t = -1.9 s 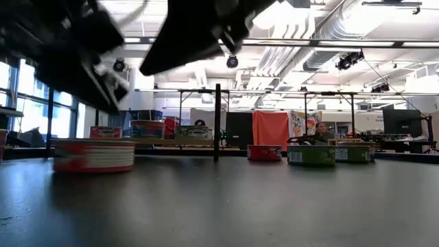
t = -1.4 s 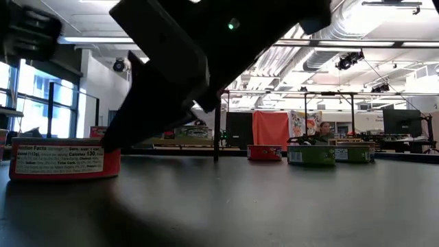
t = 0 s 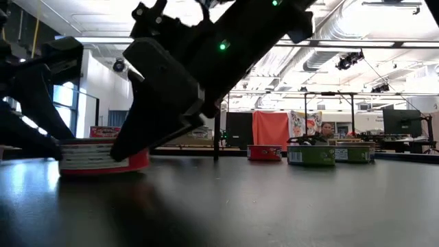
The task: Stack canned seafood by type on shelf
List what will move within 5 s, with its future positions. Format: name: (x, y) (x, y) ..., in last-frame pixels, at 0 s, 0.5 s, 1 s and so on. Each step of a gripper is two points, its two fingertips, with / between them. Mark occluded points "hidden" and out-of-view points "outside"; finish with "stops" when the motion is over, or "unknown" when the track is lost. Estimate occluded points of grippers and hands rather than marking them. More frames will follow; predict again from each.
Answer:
red seafood can: (104, 157) (112, 154) (114, 145) (112, 131) (110, 123) (106, 136) (102, 149) (99, 154) (98, 151) (100, 148) (104, 146)
left gripper: (60, 156)/(76, 142) (67, 153)/(79, 143) (71, 141)/(80, 134) (74, 125)/(82, 118) (75, 114)/(82, 107) (73, 120)/(79, 114) (71, 126)/(76, 121) (63, 151)/(70, 146) (59, 159)/(68, 154) (58, 153)/(70, 148) (57, 150)/(70, 144)
right gripper: (115, 159)/(128, 155) (122, 145)/(133, 142) (132, 145)/(141, 143) (143, 155)/(150, 153) (149, 162)/(154, 161) (134, 159)/(140, 158) (120, 155)/(126, 155) (111, 162)/(118, 163) (108, 168)/(117, 168) (107, 169)/(125, 167) (107, 171)/(138, 167)

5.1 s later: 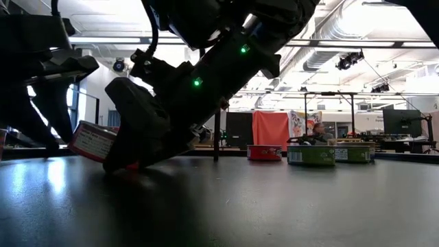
red seafood can: (104, 146) (108, 143) (111, 137) (127, 131) (140, 129) (143, 133) (148, 136) (160, 137) (169, 137) (172, 137) (131, 100)
left gripper: (57, 150)/(71, 143) (58, 148)/(78, 135) (65, 131)/(86, 119) (88, 121)/(105, 109) (109, 110)/(124, 99) (116, 111)/(131, 100) (123, 102)/(135, 95) (144, 90)/(149, 86) (173, 110)/(175, 106) (173, 130)/(170, 126) (130, 99)/(130, 95)
right gripper: (107, 172)/(141, 167) (108, 171)/(142, 167) (109, 171)/(143, 167) (128, 168)/(156, 167) (142, 170)/(166, 168) (151, 172)/(173, 168) (157, 173)/(179, 168) (183, 174)/(200, 170) (252, 173)/(257, 170) (261, 167)/(267, 164) (259, 163)/(265, 161)

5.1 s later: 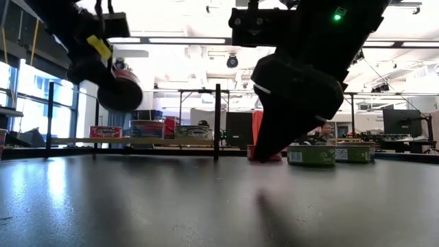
red seafood can: (120, 91) (105, 113) (96, 124) (94, 129) stops
green can with barcode: (311, 156) (311, 156) (311, 156) (311, 156) (311, 156) (311, 156) (278, 156) (245, 156) (200, 156) (147, 156) (149, 157)
left gripper: (119, 91)/(121, 86) (103, 116)/(105, 111) (96, 130)/(98, 125) (96, 133)/(98, 129) (101, 118)/(104, 115) (118, 84)/(125, 80) (117, 65)/(128, 72) (117, 46)/(131, 65) (105, 31)/(128, 60) (72, 69)/(116, 83) (95, 140)/(128, 126)
right gripper: (259, 162)/(264, 161) (258, 160)/(264, 158) (260, 160)/(265, 158) (264, 158)/(268, 152) (289, 148)/(287, 119) (324, 60)/(317, 52) (296, 89)/(293, 84) (268, 119)/(270, 115) (222, 137)/(228, 136) (170, 107)/(175, 106) (210, 119)/(215, 118)

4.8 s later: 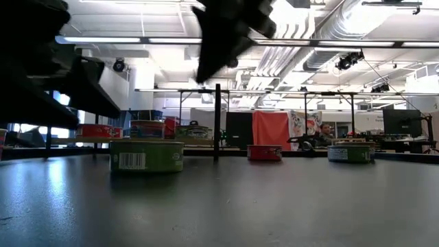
green can with barcode: (147, 156) (152, 157) (154, 154) (157, 151) (160, 148) (157, 147) (159, 146) (166, 153) (173, 154) (179, 154) (178, 154)
left gripper: (78, 124)/(119, 115) (121, 165)/(143, 143) (126, 154)/(143, 137) (132, 143)/(143, 132) (138, 132)/(143, 127) (136, 131)/(140, 126) (142, 130)/(146, 125) (147, 113)/(153, 108) (150, 136)/(159, 128) (150, 159)/(160, 150) (140, 148)/(146, 143)
right gripper: (198, 82)/(202, 81) (230, 174)/(236, 174) (225, 174)/(230, 174) (219, 174)/(225, 174) (214, 174)/(219, 174) (182, 155)/(188, 155) (154, 157)/(164, 137) (154, 154)/(161, 125) (191, 139)/(196, 124) (227, 131)/(232, 130) (228, 153)/(233, 152)

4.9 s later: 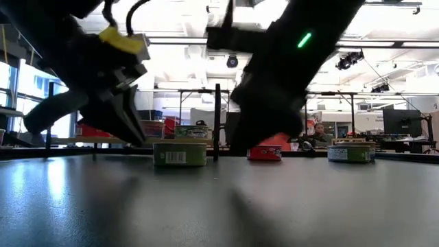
green can with barcode: (179, 154) (176, 155) (163, 142) (144, 127) (136, 134) (129, 136) (128, 137) (127, 138) (127, 138) (131, 137) (147, 119)
left gripper: (139, 145)/(145, 141) (141, 157)/(147, 153) (129, 152)/(134, 148) (99, 130)/(105, 125) (85, 118)/(91, 114) (86, 109)/(91, 104) (95, 116)/(100, 111) (108, 137)/(112, 131) (105, 130)/(110, 124) (76, 123)/(82, 118) (75, 122)/(80, 117)
right gripper: (231, 152)/(237, 151) (214, 160)/(220, 159) (196, 157)/(204, 157) (185, 146)/(197, 150) (150, 107)/(199, 119) (81, 35)/(193, 58) (93, 69)/(156, 82) (110, 101)/(142, 104) (110, 119)/(144, 118) (124, 134)/(151, 129) (141, 118)/(161, 113)

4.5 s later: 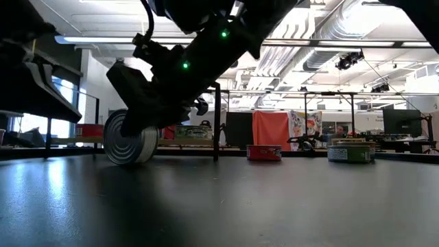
green can with barcode: (131, 137) (147, 119) (163, 101) (177, 89) (185, 101) (193, 113) (196, 118) (197, 120) stops
right gripper: (124, 134)/(151, 129) (141, 118)/(161, 113) (158, 102)/(171, 97) (174, 92)/(181, 87) (182, 105)/(189, 100) (190, 117)/(196, 113) (178, 112)/(184, 108) (162, 102)/(167, 99) (145, 92)/(150, 90) (230, 110)/(237, 112) (327, 120)/(333, 121)

